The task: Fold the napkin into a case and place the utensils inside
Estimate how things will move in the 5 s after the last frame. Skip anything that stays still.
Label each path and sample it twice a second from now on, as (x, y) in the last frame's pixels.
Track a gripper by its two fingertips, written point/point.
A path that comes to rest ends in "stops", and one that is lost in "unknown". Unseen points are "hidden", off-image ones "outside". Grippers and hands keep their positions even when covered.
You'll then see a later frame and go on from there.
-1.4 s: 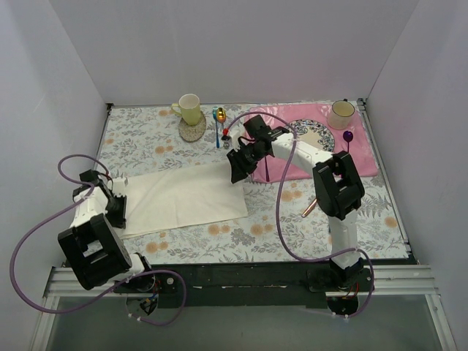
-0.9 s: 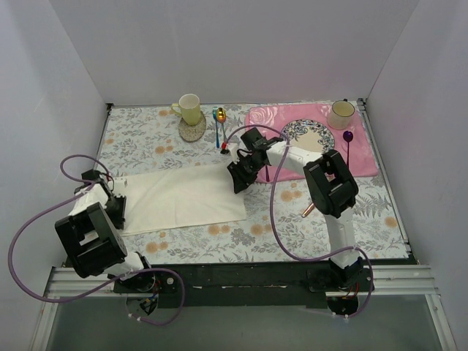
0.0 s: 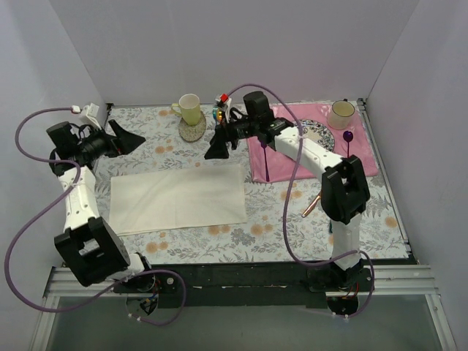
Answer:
robot's left gripper: (130, 140)/(145, 138) (173, 174)/(182, 164) (176, 179)/(183, 167) (151, 177)/(157, 165) (147, 171)/(156, 161) (166, 167)/(174, 158) (162, 173)/(172, 161) (162, 172)/(171, 161) (157, 171)/(165, 159) (139, 170)/(148, 157) (124, 161)/(141, 152)
robot's right gripper: (204, 157)/(209, 144) (188, 184)/(194, 182) (199, 182)/(205, 185) (204, 181)/(210, 184) (212, 180)/(219, 182) (187, 170)/(193, 172) (190, 167)/(196, 173) (214, 155)/(219, 163) (218, 157)/(224, 163) (219, 159)/(225, 163) (218, 162)/(225, 165)

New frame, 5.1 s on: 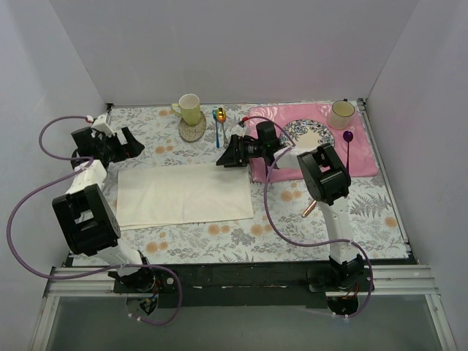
white cloth napkin: (185, 195) (185, 195) (184, 195) (184, 202) (185, 201) (189, 202) (194, 203) (200, 204) (206, 209) (211, 214) (216, 218)
robot's left gripper: (123, 151)/(143, 146) (134, 195)/(157, 197) (133, 203)/(147, 206) (127, 174)/(142, 174) (125, 171)/(133, 171) (132, 175)/(137, 175) (138, 174)/(139, 174) (169, 172)/(170, 173) (203, 196)/(204, 197) (220, 212)/(221, 212) (226, 218)/(233, 220)
robot's right gripper: (216, 163)/(224, 165) (218, 166)/(223, 161) (226, 183)/(229, 179) (230, 210)/(232, 205) (234, 204)/(236, 200) (233, 204)/(236, 200) (231, 202)/(234, 198) (231, 201)/(234, 198) (239, 191)/(242, 188) (253, 187)/(257, 185) (254, 188)/(258, 186)

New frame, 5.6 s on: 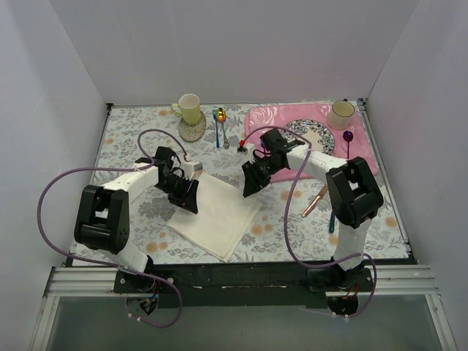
white cloth napkin: (215, 216) (205, 199) (203, 194) (203, 194) (203, 194) (203, 193) (203, 193) (203, 193) (203, 194) (204, 197) (205, 202)
robot's left gripper: (192, 210)/(197, 212) (185, 183)/(190, 185) (191, 180)/(199, 188) (198, 211)/(204, 220) (199, 213)/(203, 222) (198, 216)/(202, 224) (198, 217)/(201, 226) (197, 222)/(198, 225) (196, 220)/(196, 221) stops
robot's right gripper: (244, 195)/(246, 193) (238, 191)/(241, 188) (236, 180)/(243, 176) (236, 185)/(244, 183) (237, 189)/(241, 188) (240, 191)/(240, 190) (239, 190)/(239, 190) (238, 190)/(238, 190) (237, 192)/(237, 192) (235, 192)/(235, 192) (236, 197)/(236, 197)

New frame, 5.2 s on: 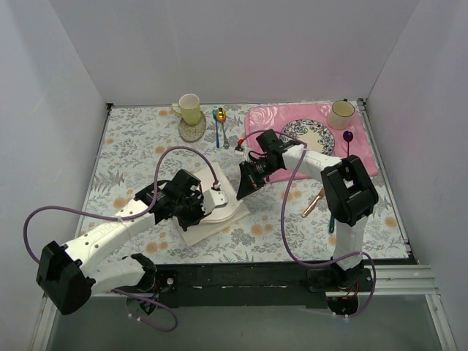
white cloth napkin: (205, 203) (205, 202) (204, 197) (203, 195) (202, 195) (200, 194) (199, 192) (200, 192) (200, 194) stops
robot's left gripper: (198, 222)/(199, 224) (195, 238)/(196, 239) (195, 226)/(196, 227) (198, 225)/(199, 227) (201, 219)/(202, 220) (200, 221)/(200, 222) (204, 219)/(204, 220) (207, 217)/(208, 217) (211, 215)/(212, 216) (215, 216)/(216, 217) (214, 223)/(215, 224)
robot's right gripper: (237, 198)/(237, 198) (240, 209)/(240, 209) (233, 195)/(237, 194) (239, 188)/(242, 187) (242, 203)/(242, 203) (233, 198)/(233, 198) (236, 193)/(236, 193) (231, 206)/(231, 206) (230, 205)/(230, 205) (230, 205)/(230, 205) (234, 206)/(235, 206)

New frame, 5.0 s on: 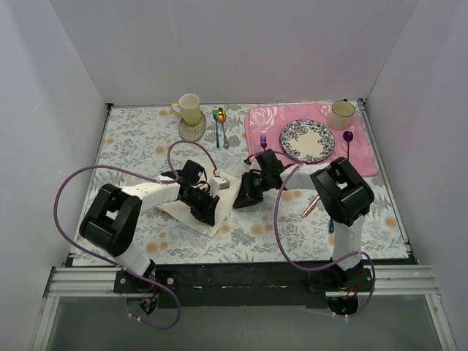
robot's left gripper: (214, 223)/(215, 224) (206, 228)/(206, 229) (206, 228)/(206, 229) (206, 228)/(206, 229) (206, 228)/(206, 229) (206, 229)/(207, 230) (205, 227)/(205, 228) (212, 221)/(213, 222) (208, 232)/(208, 233) (208, 232)/(208, 234) (209, 228)/(210, 230)
robot's right gripper: (234, 206)/(235, 206) (233, 179)/(240, 177) (236, 187)/(243, 185) (237, 187)/(239, 187) (237, 187)/(237, 187) (237, 187)/(237, 187) (241, 194)/(241, 194) (240, 194)/(240, 194) (240, 194)/(240, 194) (241, 188)/(241, 188) (242, 191)/(242, 191)

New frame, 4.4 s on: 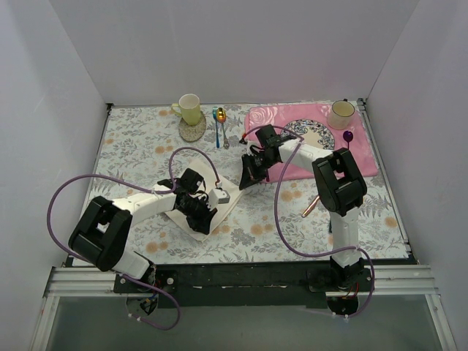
white cloth napkin: (202, 199) (202, 199) (203, 200) (204, 201) (208, 204) (209, 202) (212, 199) (214, 203) stops
robot's left gripper: (208, 232)/(208, 234) (208, 231)/(209, 232) (209, 232)/(210, 234) (196, 216)/(203, 225) (183, 208)/(190, 213) (185, 201)/(191, 205) (176, 185)/(183, 190) (189, 176)/(195, 176) (211, 198)/(216, 203) (243, 210)/(244, 222) (250, 218)/(246, 226)
robot's right gripper: (241, 188)/(241, 188) (242, 191)/(242, 191) (242, 191)/(242, 191) (245, 196)/(245, 196) (246, 195)/(250, 194) (225, 192)/(228, 190) (231, 205)/(234, 204) (228, 202)/(231, 199) (253, 216)/(256, 216) (255, 221)/(258, 222) (253, 223)/(254, 223)

